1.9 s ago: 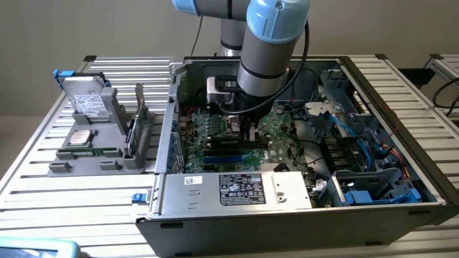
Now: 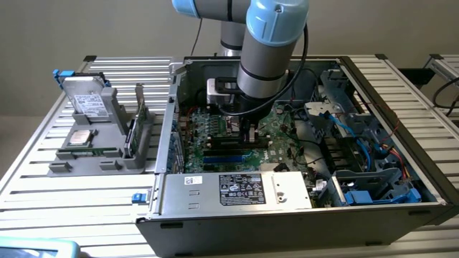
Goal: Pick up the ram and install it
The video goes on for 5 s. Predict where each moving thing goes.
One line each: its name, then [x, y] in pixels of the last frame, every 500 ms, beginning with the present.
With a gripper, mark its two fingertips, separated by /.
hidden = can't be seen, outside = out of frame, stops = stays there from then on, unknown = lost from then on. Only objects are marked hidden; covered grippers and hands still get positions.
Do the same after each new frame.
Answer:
gripper: [242, 140]/[242, 142] [242, 138]/[243, 145] [242, 137]/[243, 146] [242, 136]/[243, 144] [243, 135]/[244, 143] [243, 133]/[244, 142] [244, 131]/[245, 140] [244, 127]/[245, 135] stops

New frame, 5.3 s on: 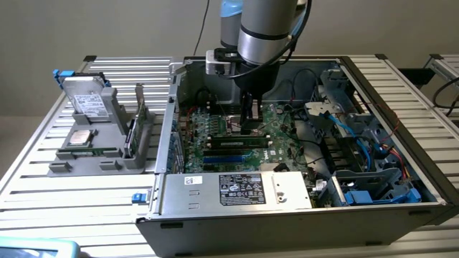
gripper: [244, 125]/[245, 133] [244, 127]/[245, 131] [244, 129]/[245, 129] [247, 130]/[247, 130] [250, 132]/[250, 132] [250, 134]/[250, 135] [251, 137]/[251, 137] stops

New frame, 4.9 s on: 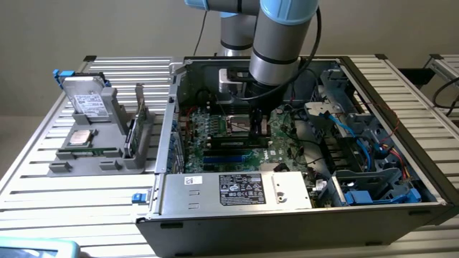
gripper: [252, 139]/[253, 139] [252, 137]/[252, 137] [252, 137]/[252, 138] [252, 138]/[252, 138] [251, 138]/[251, 138] [251, 139]/[251, 139] [251, 139]/[251, 139] [251, 140]/[251, 140] [250, 137]/[250, 137] [245, 137]/[245, 138] [240, 138]/[240, 138]

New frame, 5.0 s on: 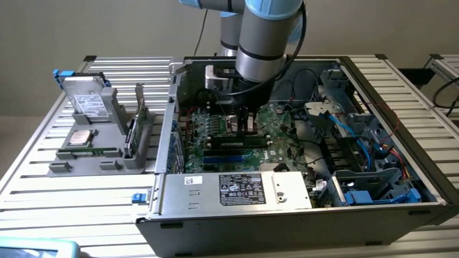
gripper: [240, 138]/[240, 138] [236, 137]/[236, 137] [233, 137]/[233, 137] [231, 139]/[231, 139] [230, 140]/[230, 140] [231, 135]/[231, 135] [233, 129]/[233, 129] [240, 127]/[240, 128] stops

